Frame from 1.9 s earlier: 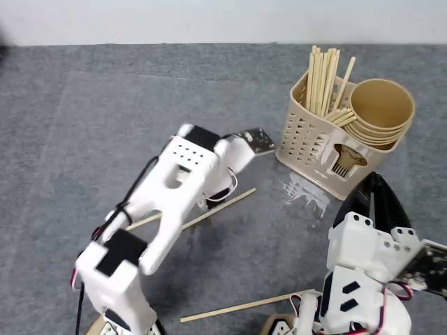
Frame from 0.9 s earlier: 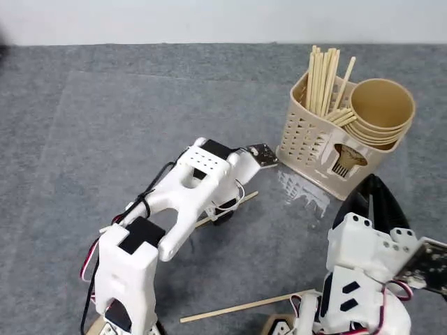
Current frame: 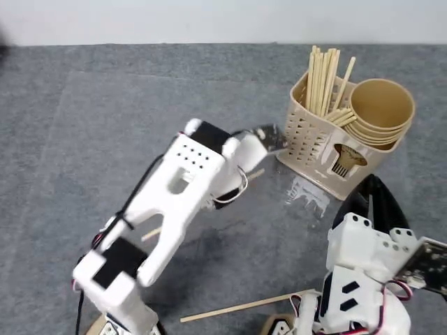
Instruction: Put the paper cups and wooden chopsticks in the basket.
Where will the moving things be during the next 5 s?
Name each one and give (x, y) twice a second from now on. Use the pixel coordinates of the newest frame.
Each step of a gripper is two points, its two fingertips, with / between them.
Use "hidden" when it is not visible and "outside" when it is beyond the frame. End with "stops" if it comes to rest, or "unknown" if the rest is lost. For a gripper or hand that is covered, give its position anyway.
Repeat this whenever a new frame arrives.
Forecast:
wooden chopstick: (203, 204) hidden (270, 21) (306, 42) (314, 111) (314, 126) stops
left gripper: (212, 195)/(217, 201) (217, 114)/(222, 117) (260, 19)/(266, 20) (305, 20)/(313, 22) (316, 76)/(331, 79) (241, 104)/(255, 112) (182, 129)/(194, 140) (180, 161)/(188, 174) (177, 193)/(183, 207) (192, 170)/(197, 181) (212, 134)/(217, 140)
right gripper: (371, 174)/(376, 176) (354, 190)/(359, 191) (341, 191)/(345, 191) stops

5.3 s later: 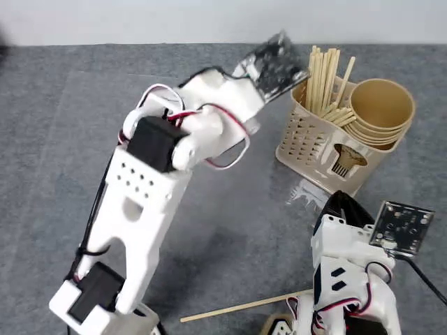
wooden chopstick: hidden hidden hidden (322, 81) (312, 123) stops
left gripper: (223, 112)/(228, 115) (295, 42)/(301, 43) (336, 16)/(343, 17) (324, 58)/(335, 62) (286, 111)/(302, 121) (244, 184)/(256, 197) (236, 255)/(244, 269) (234, 292)/(240, 308) (241, 300)/(246, 312) (247, 292)/(250, 299) (243, 269)/(246, 275)
right gripper: (338, 191)/(342, 191) (338, 191)/(342, 191) (338, 191)/(342, 191) (338, 191)/(342, 191) (348, 189)/(353, 190) (363, 187)/(368, 188) (356, 190)/(361, 190) (346, 191)/(351, 192) stops

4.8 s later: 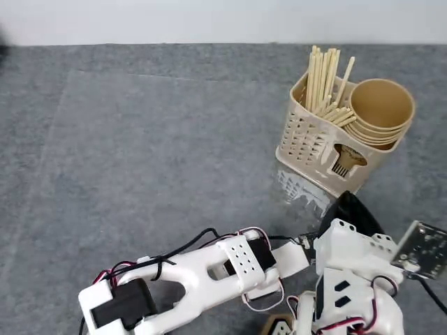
wooden chopstick: hidden hidden (237, 138) (279, 52) (333, 66) (336, 99) (334, 103) stops
left gripper: (249, 280)/(252, 286) (233, 253)/(236, 259) (228, 141)/(233, 144) (284, 26)/(292, 28) (334, 28)/(344, 32) (326, 62)/(343, 69) (294, 49)/(308, 55) (216, 71)/(223, 74) (124, 154)/(131, 155) (129, 172)/(134, 173) (119, 204)/(124, 205)
right gripper: (346, 191)/(351, 192) (346, 191)/(351, 192) (346, 191)/(351, 192) (346, 191)/(351, 192) (346, 191)/(351, 192) (346, 191)/(351, 192) (344, 192)/(349, 192) (331, 198)/(336, 198) (306, 210)/(311, 210) (296, 225)/(301, 224) (297, 242)/(302, 241)

